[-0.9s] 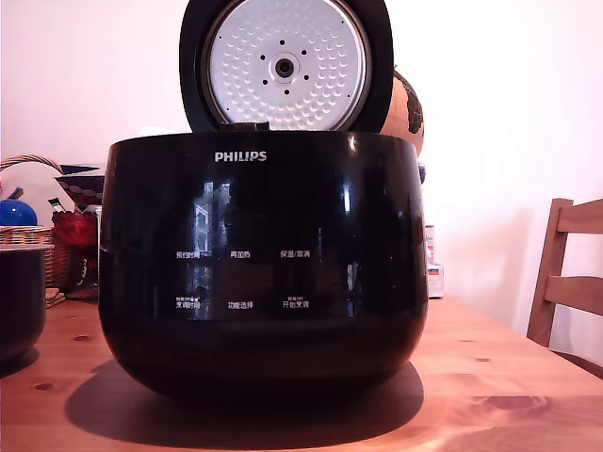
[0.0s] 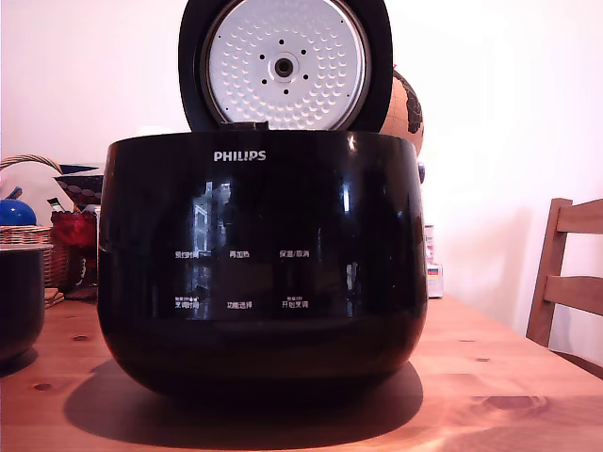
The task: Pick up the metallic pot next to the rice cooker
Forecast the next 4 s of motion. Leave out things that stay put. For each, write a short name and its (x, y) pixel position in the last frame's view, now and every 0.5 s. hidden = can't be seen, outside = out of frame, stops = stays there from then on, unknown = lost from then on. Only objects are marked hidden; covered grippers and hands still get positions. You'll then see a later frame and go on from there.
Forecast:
dark metallic pot: (17, 303) (17, 303) (17, 303) (17, 303) (16, 302) (14, 299) (13, 284) (5, 220) (40, 118)

